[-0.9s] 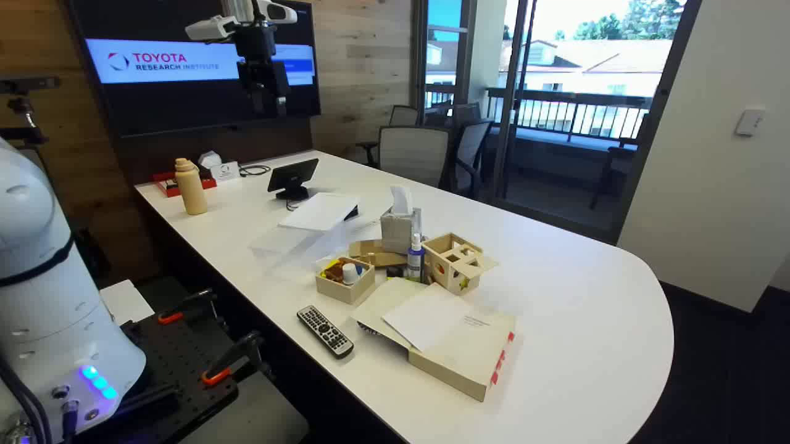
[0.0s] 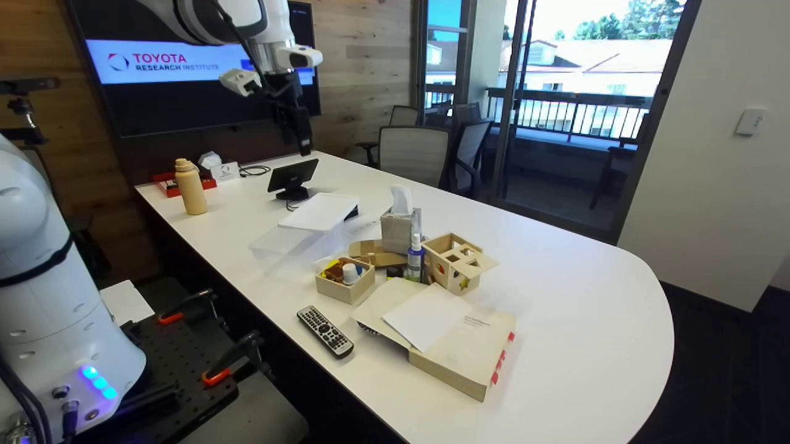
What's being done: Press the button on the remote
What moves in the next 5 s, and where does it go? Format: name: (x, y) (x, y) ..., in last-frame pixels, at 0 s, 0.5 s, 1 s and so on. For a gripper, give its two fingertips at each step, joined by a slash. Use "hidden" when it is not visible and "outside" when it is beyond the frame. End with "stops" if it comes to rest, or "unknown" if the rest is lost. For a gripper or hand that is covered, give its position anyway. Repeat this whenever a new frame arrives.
gripper: (307, 153)/(290, 143) (323, 209)/(316, 196) (327, 250)/(327, 246) (324, 277)/(324, 277) (321, 292)/(321, 292) (320, 310)/(320, 310) (317, 322)/(317, 322) (323, 325)/(323, 324) stops

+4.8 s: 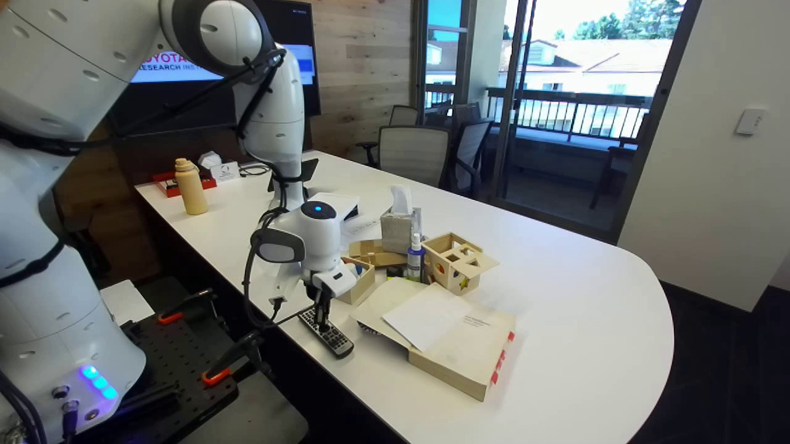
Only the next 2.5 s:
gripper: (325, 327)/(325, 327) (325, 327)/(325, 327) (325, 324)/(325, 324) (330, 307)/(330, 307) (332, 282)/(331, 278) (327, 265)/(323, 250)

